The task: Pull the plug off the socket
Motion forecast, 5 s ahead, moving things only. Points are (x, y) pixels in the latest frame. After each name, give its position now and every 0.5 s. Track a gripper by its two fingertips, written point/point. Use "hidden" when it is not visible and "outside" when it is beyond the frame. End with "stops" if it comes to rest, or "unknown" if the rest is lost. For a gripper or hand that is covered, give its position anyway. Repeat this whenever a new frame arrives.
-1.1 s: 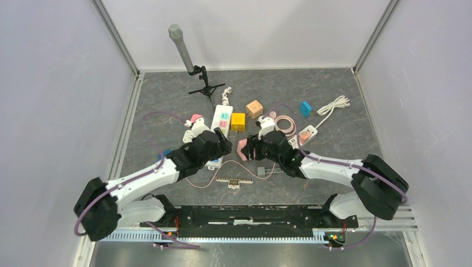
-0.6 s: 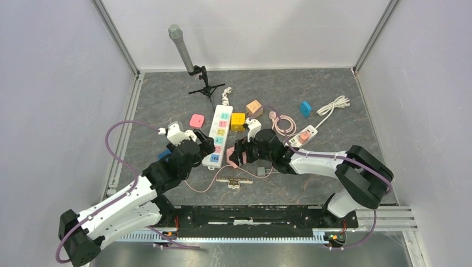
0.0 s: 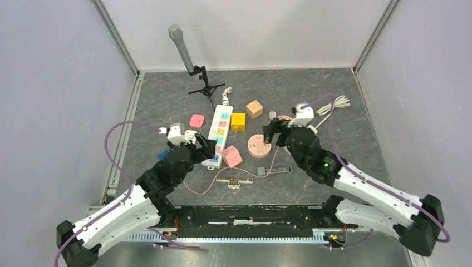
robot's left gripper: (197, 144)/(214, 140) (209, 141)/(228, 139) (224, 140)/(242, 141) (252, 138)/(266, 138) (269, 137)/(279, 136) (278, 139)/(287, 139) (287, 149)/(293, 149) stops
robot's right gripper: (264, 125)/(285, 124) (305, 131)/(326, 138) (304, 132)/(321, 137) (299, 136)/(315, 139) (300, 137)/(311, 139) (303, 137)/(308, 137) (300, 140)/(305, 142) (300, 144)/(306, 145) (299, 147)/(299, 147) (300, 142)/(313, 144) (302, 139)/(310, 139)

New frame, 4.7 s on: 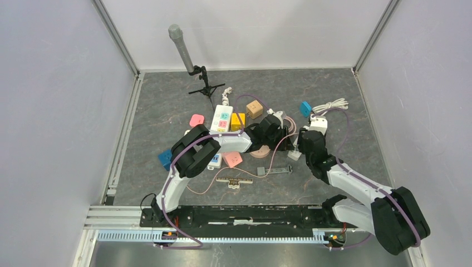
pink plug with thin cable: hidden hidden (304, 135) (303, 134) (304, 134) (306, 133) (307, 133) hidden hidden hidden (320, 152)
robot's left gripper: (288, 149)/(293, 149) (288, 149)/(294, 149) (289, 149)/(294, 149) (289, 149)/(294, 149) (289, 149)/(294, 149) (290, 149)/(295, 149) (289, 149)/(295, 149) (270, 144)/(282, 144) (246, 136)/(264, 136) (231, 134)/(251, 135) (206, 131)/(228, 130)
robot's right gripper: (301, 139)/(313, 140) (306, 139)/(307, 139) (306, 134)/(306, 134) (301, 140)/(313, 140) (303, 137)/(310, 138) (307, 136)/(309, 136) (307, 133)/(311, 133) (311, 135)/(315, 135) (321, 149)/(325, 149) (314, 149)/(330, 151) (317, 125)/(341, 129)

